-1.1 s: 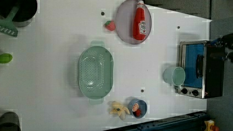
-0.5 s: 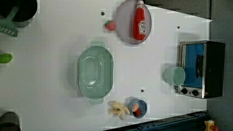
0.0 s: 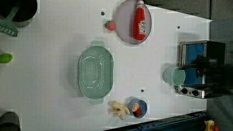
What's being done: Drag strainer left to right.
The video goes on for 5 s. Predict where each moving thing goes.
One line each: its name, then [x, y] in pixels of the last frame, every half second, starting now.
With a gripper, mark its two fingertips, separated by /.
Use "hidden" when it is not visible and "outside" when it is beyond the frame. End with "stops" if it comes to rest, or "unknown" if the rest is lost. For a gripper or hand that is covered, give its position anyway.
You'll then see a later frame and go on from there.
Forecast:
green oval strainer: [96, 72] [96, 72] [96, 72] [98, 72] [101, 71] [101, 71] [106, 70] [113, 68] [125, 68] [138, 68] [149, 67]
black robot gripper: [179, 68]/[189, 86] [134, 75]/[143, 94] [96, 77]/[104, 97] [98, 70]/[103, 89] [100, 63]/[102, 81] [100, 66]/[101, 83] [106, 66]/[107, 83] [115, 64]/[116, 81] [127, 64]/[127, 80] [139, 63]/[140, 78] [149, 63]/[150, 78]

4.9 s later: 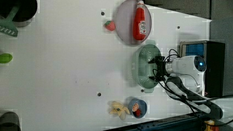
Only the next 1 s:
black robot gripper: [148, 63]/[149, 77] [150, 65]/[153, 80] [151, 67]/[156, 82]

